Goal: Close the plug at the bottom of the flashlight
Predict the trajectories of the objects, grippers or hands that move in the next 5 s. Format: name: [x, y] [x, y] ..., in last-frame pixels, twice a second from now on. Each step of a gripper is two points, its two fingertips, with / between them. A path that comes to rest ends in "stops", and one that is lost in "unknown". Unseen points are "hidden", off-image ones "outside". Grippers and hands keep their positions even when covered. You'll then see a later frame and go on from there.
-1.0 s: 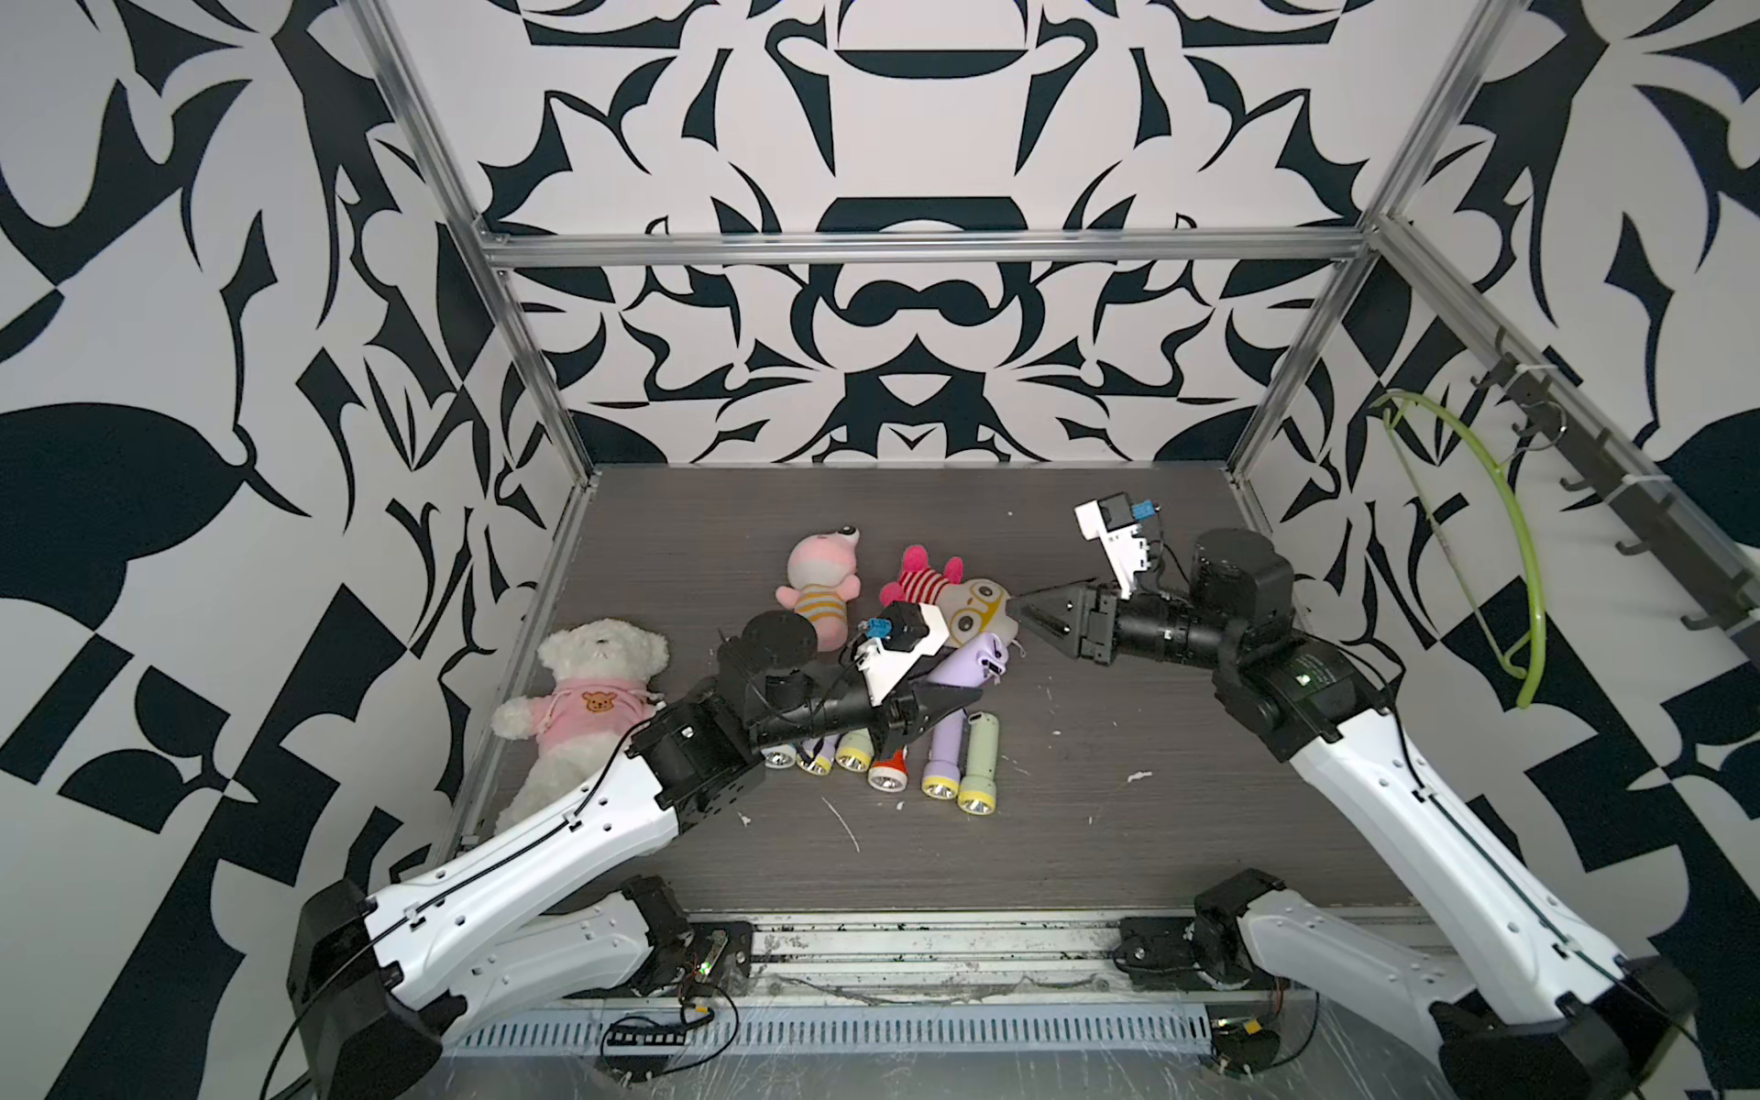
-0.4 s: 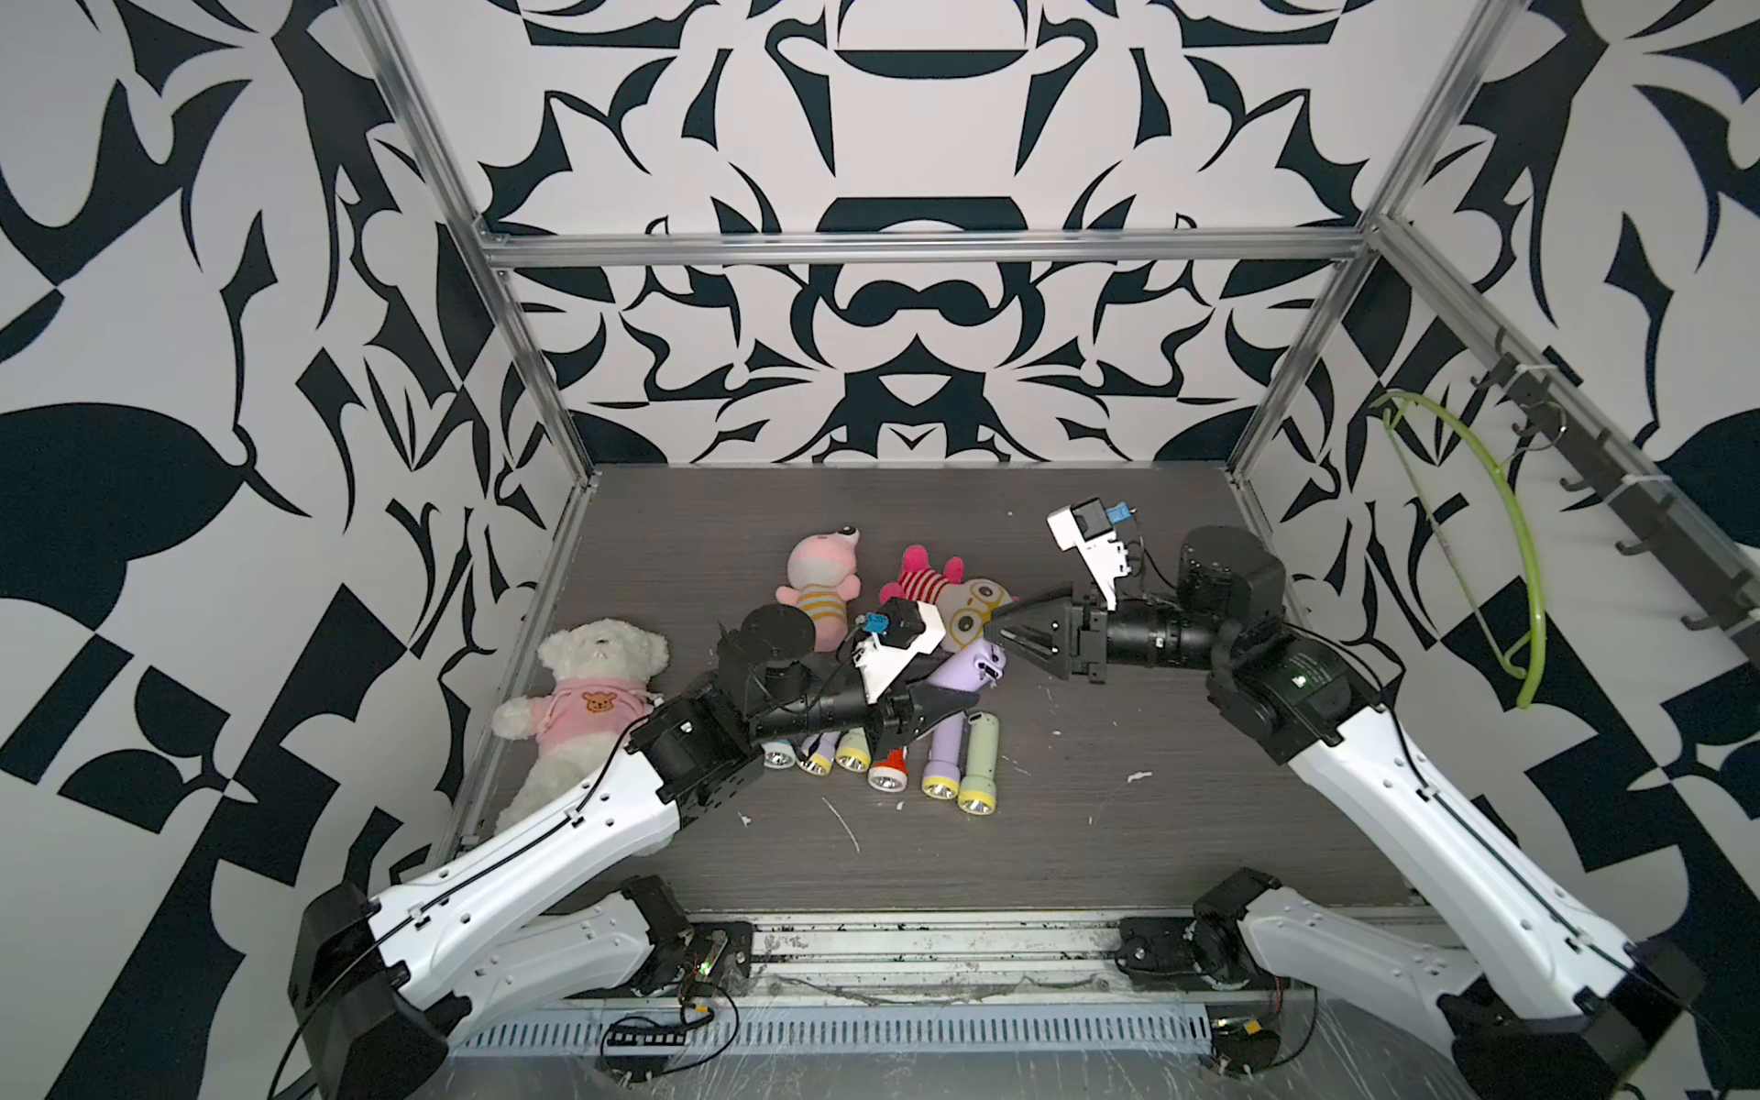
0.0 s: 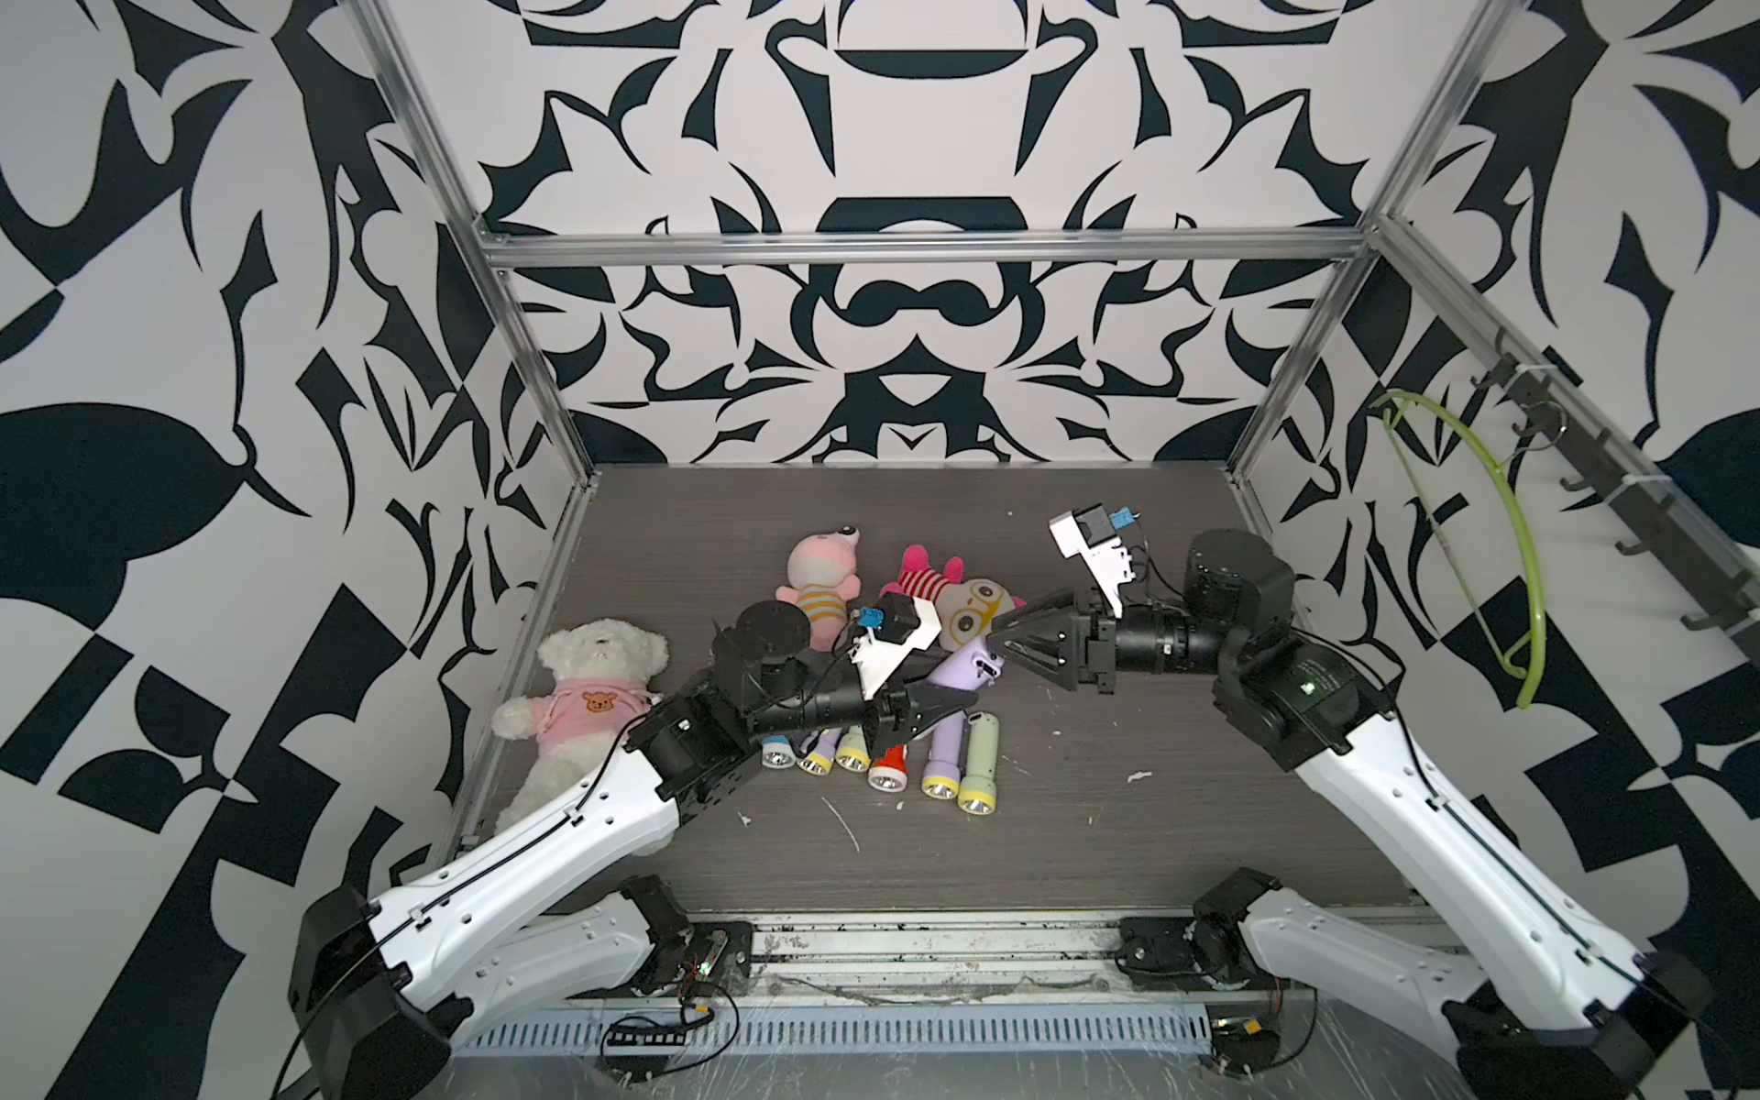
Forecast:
purple flashlight with yellow head: [943, 687] [941, 687] [941, 683] [942, 684] [945, 671] [984, 667] [1034, 713] [1040, 745] [1042, 755] stops
robot's left gripper: [963, 662]/[975, 694] [964, 662]/[974, 694] [963, 662]/[973, 693] [965, 669]/[973, 701] [958, 669]/[969, 698] [1003, 650]/[1027, 662] [1034, 701]/[1062, 705] [1035, 736]/[1064, 739] [1020, 743]/[1071, 747] [983, 638]/[1065, 654] [717, 603]/[798, 604]
robot's right gripper: [1001, 645]/[1000, 628] [998, 654]/[997, 637] [999, 654]/[997, 641] [997, 641]/[997, 641] [995, 630]/[995, 630] [1110, 650]/[1122, 652] [1157, 684]/[1176, 688] [1164, 692]/[1184, 697] [1160, 695]/[1183, 701] [1146, 662]/[1228, 679] [1101, 651]/[1172, 650]

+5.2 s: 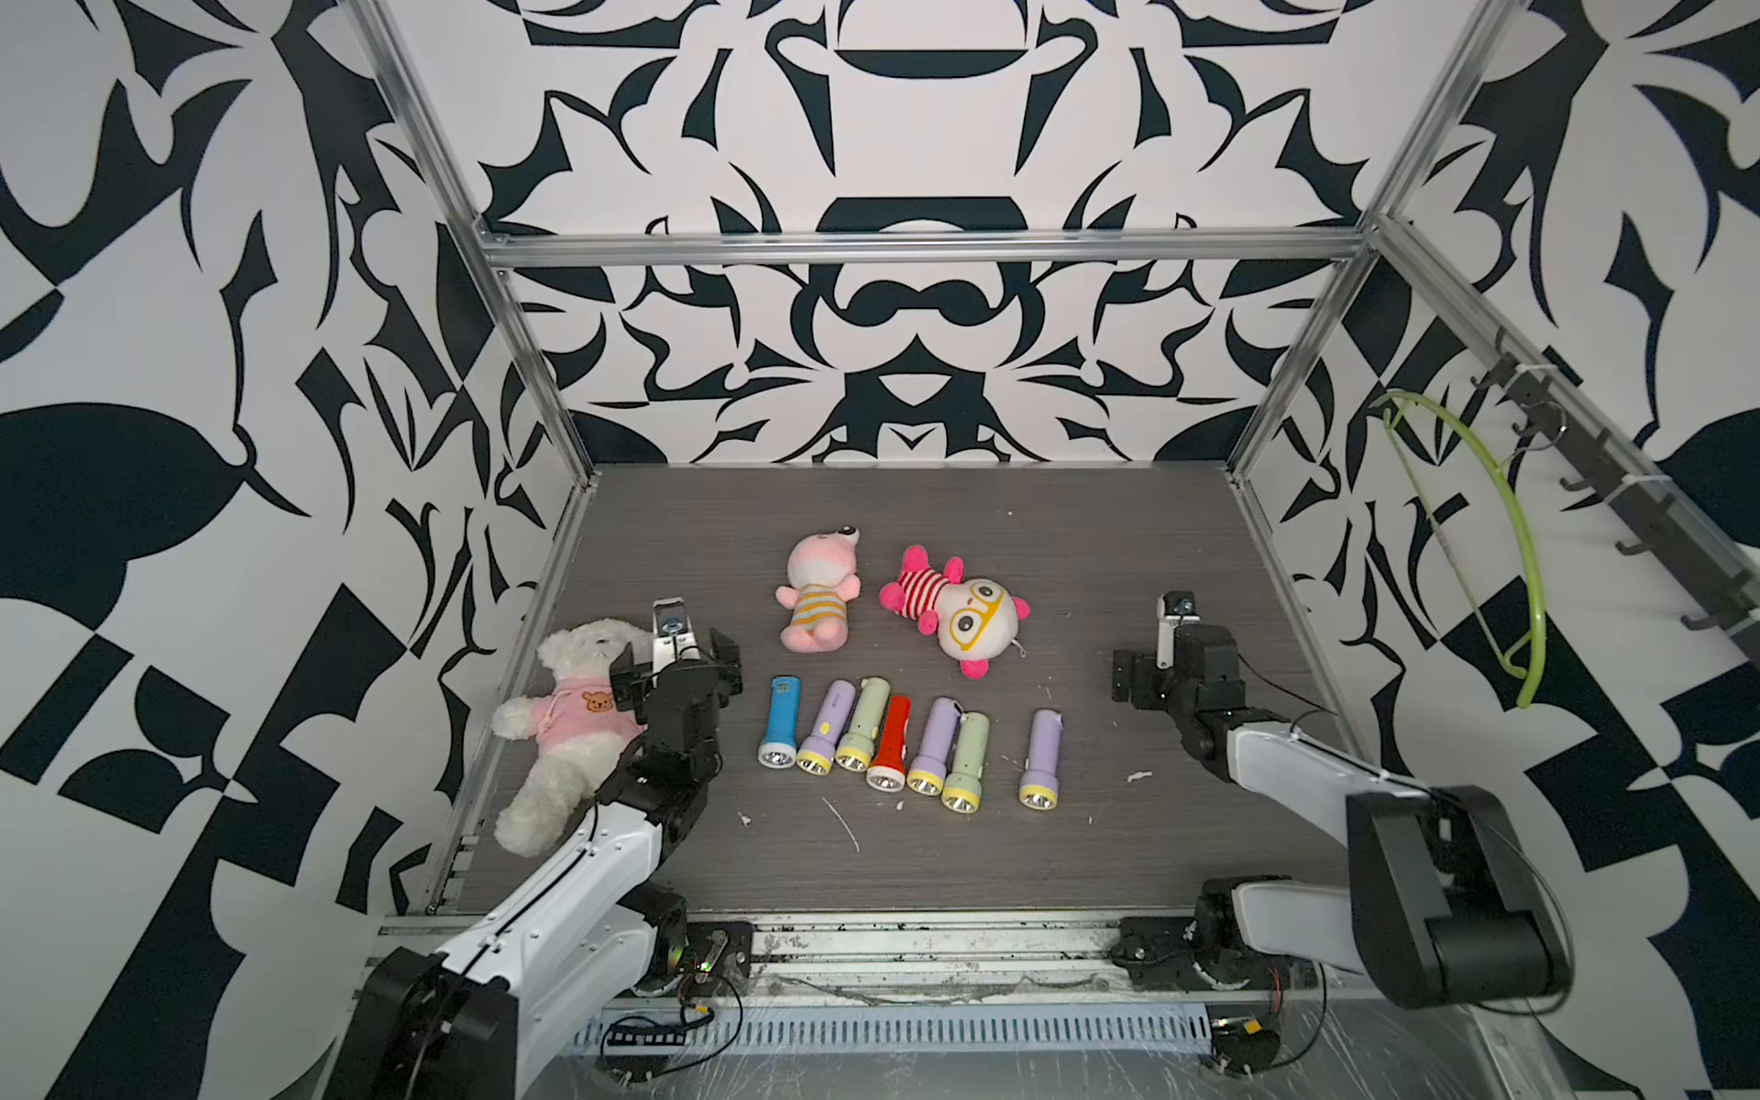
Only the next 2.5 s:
robot's left gripper: [633, 645]/[711, 632] [641, 641]/[710, 630] [651, 625]/[719, 615] [674, 619]/[743, 621] [644, 619]/[712, 608] [655, 627]/[722, 620]
robot's right gripper: [1113, 656]/[1180, 659] [1091, 644]/[1153, 640] [1094, 638]/[1154, 633] [1086, 630]/[1146, 619] [1090, 638]/[1151, 633] [1092, 637]/[1153, 632]

